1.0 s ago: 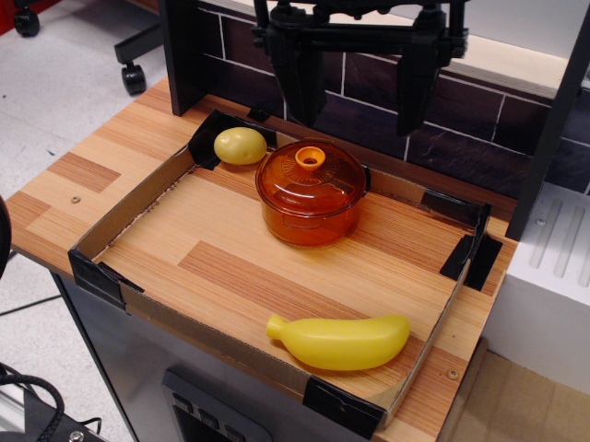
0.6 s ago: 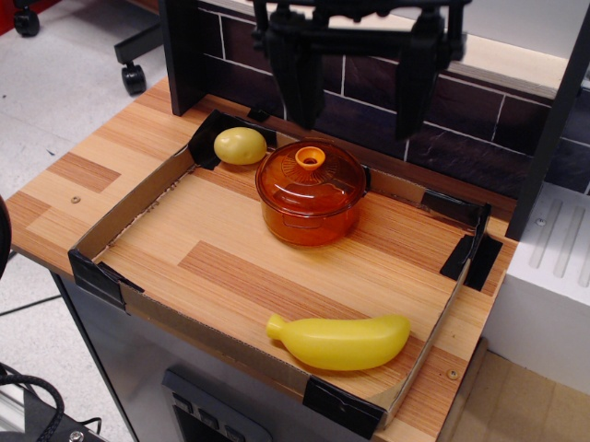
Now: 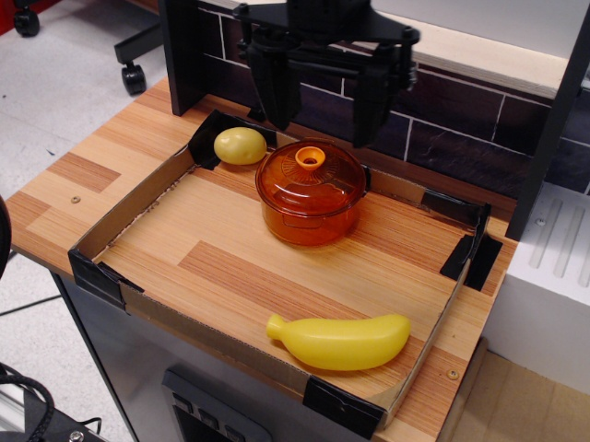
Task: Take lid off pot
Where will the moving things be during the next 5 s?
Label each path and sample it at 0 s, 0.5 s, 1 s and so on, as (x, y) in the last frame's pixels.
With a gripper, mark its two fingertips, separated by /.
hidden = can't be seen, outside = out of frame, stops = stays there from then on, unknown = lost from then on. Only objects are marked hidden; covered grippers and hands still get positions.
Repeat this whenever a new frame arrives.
transparent orange pot lid: (311, 177) (311, 177) (311, 177) (311, 177) (311, 177) (311, 162) (302, 104) (239, 142) (183, 212) (185, 227) (186, 236)
black robot gripper: (281, 129)/(361, 146) (258, 144)/(328, 160) (259, 167)/(323, 184) (272, 171)/(330, 187) (289, 169)/(324, 179) (289, 155)/(321, 164) (275, 94)/(310, 98) (209, 130)/(242, 136) (155, 197)/(182, 207) (159, 214)/(186, 228) (157, 210)/(195, 232)

